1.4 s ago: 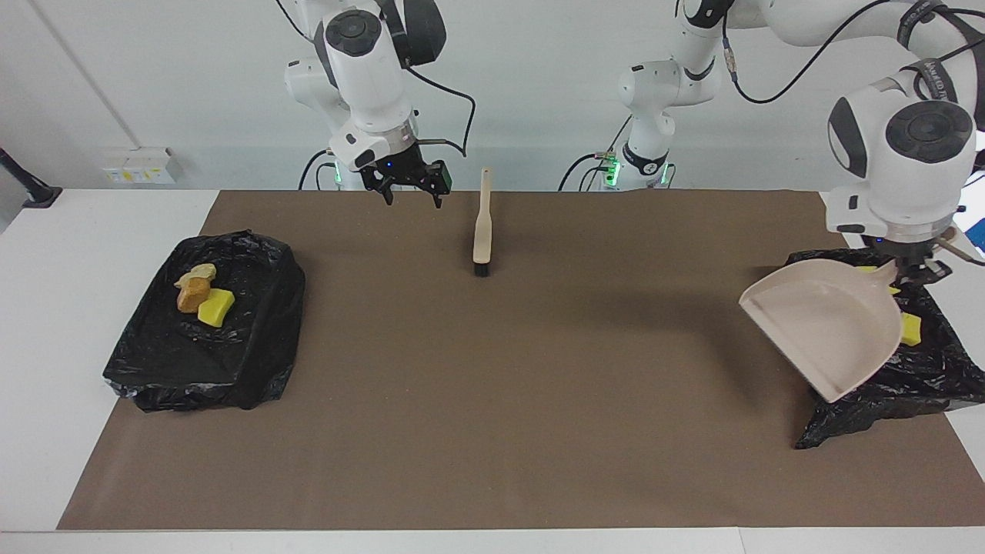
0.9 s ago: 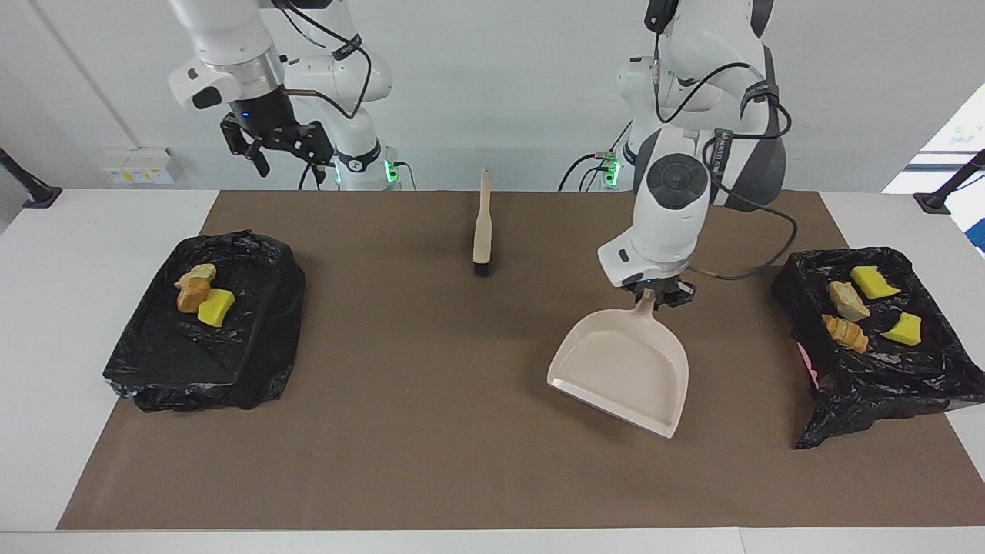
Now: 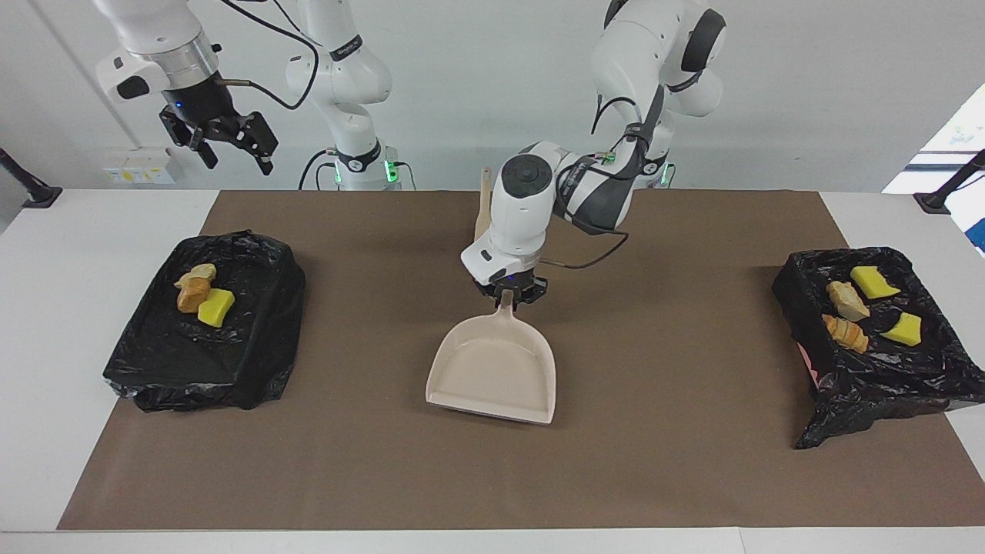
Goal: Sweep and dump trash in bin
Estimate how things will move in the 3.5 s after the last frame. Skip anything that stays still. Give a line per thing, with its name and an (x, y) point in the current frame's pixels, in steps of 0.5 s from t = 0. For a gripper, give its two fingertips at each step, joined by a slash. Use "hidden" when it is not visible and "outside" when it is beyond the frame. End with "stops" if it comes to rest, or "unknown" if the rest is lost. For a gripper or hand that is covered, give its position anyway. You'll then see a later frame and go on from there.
beige plastic dustpan: (492, 363) (472, 366) stops
robot's left gripper: (496, 306)/(510, 308) (476, 312)/(490, 314) (472, 312)/(499, 316) (510, 310)/(557, 312) (630, 254)/(685, 259) (717, 170)/(774, 178) (748, 181)/(805, 187) (752, 193)/(808, 199)

